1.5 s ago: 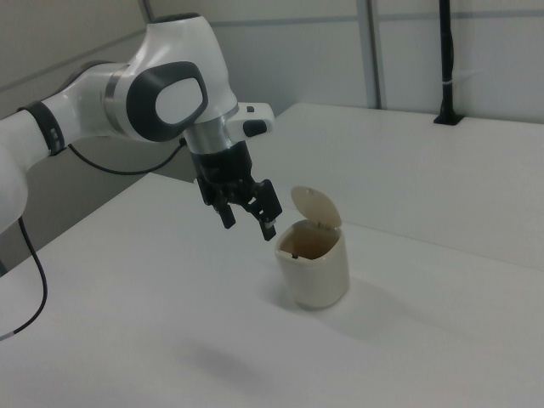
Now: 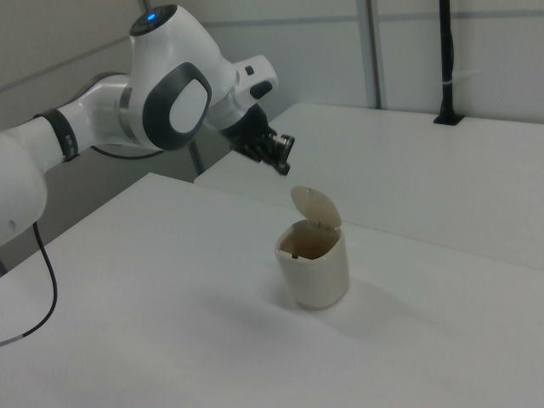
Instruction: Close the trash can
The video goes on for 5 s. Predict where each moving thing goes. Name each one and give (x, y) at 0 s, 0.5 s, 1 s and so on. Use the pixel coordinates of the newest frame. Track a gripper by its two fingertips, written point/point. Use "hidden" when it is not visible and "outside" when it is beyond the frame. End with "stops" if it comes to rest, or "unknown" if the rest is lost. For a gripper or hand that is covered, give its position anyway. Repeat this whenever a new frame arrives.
cream trash can lid: (316, 207) (314, 211) (313, 214) (311, 226) (309, 239) stops
gripper: (286, 174)/(286, 174) (318, 167)/(318, 167) (319, 191)/(319, 191) (314, 220)/(313, 220) (314, 243)/(314, 243) (310, 231)/(310, 231) (260, 230)/(260, 230) (245, 234)/(234, 232) (255, 237)/(224, 230) (258, 236)/(219, 226) (258, 236)/(219, 226)

